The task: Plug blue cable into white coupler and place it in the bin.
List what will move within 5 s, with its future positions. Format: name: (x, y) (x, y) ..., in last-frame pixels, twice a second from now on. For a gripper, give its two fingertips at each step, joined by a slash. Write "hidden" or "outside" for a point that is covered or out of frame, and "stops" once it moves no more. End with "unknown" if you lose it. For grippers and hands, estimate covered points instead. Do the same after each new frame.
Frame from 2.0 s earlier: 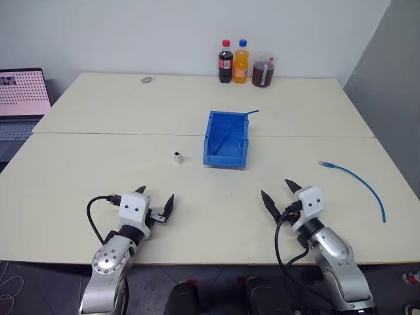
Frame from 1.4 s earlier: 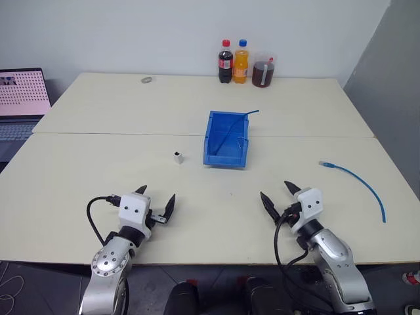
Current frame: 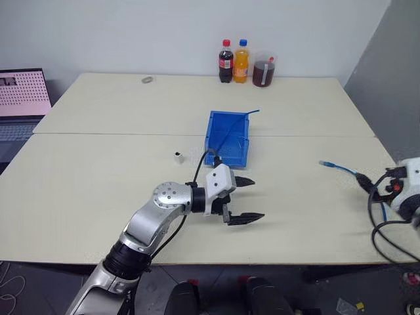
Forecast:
blue ethernet cable: (361, 179) (363, 179) (360, 179) (356, 180) (332, 184) (291, 190) (255, 195) (254, 201) (256, 201) (256, 201) (271, 186)
left gripper: (255, 182)/(265, 215) (261, 184)/(270, 217) (263, 181)/(272, 214) (264, 176)/(273, 209) (247, 178)/(258, 210) (219, 185)/(232, 214) (193, 193)/(207, 220) (192, 192)/(203, 217) (209, 193)/(218, 220) (216, 203)/(220, 217) (224, 194)/(228, 204)
right gripper: (355, 173)/(383, 172) (346, 183)/(365, 178) (350, 182)/(362, 178) (354, 182)/(357, 180) (329, 186)/(330, 184) (287, 191)/(288, 189) (247, 194)/(249, 192) (247, 202)/(247, 184) (256, 217)/(260, 192) (251, 219)/(258, 192) (248, 207)/(256, 187)

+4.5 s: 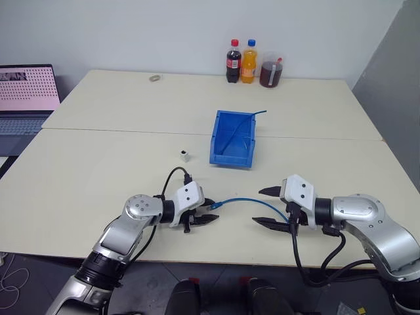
blue ethernet cable: (256, 201) (271, 186) (286, 170) (295, 159) (292, 157) (289, 156) (282, 157) stops
left gripper: (216, 203)/(220, 217) (224, 194)/(228, 204) (233, 186)/(236, 192) (237, 180)/(240, 185) (235, 179)/(237, 184) (233, 180)/(236, 184) (215, 188)/(221, 199) (173, 170)/(189, 182) (174, 157)/(190, 169) (182, 154)/(195, 164) (190, 157)/(198, 163)
right gripper: (251, 219)/(258, 192) (248, 207)/(256, 187) (244, 195)/(255, 182) (240, 183)/(251, 175) (234, 179)/(242, 172) (231, 179)/(236, 174) (225, 182)/(228, 178) (227, 180)/(230, 176) stops

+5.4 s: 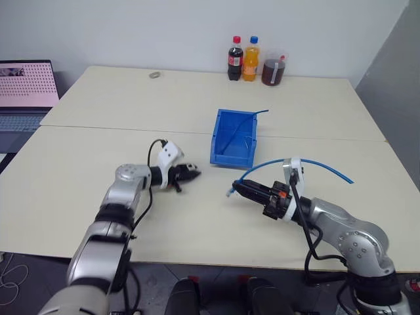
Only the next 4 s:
blue ethernet cable: (287, 160) (289, 165) (266, 160) (256, 163) (252, 167) (249, 167) (249, 163) (256, 138) (262, 114)
white coupler: (191, 169) (215, 199) (216, 199) (216, 199) (217, 200) (216, 201) (217, 197) (226, 172) (236, 147)
left gripper: (197, 167)/(201, 173) (222, 200)/(224, 209) (224, 200)/(225, 209) (224, 201)/(225, 210) (224, 201)/(226, 211) (224, 202)/(225, 211) (221, 198)/(224, 207) (212, 172)/(221, 187) (202, 146)/(218, 167)
right gripper: (232, 184)/(235, 180) (233, 195)/(236, 190) (221, 188)/(224, 183) (217, 191)/(219, 186) (215, 195)/(217, 190) (213, 197)/(215, 191) (215, 191)/(217, 186) (226, 160)/(228, 156) (238, 129)/(240, 126)

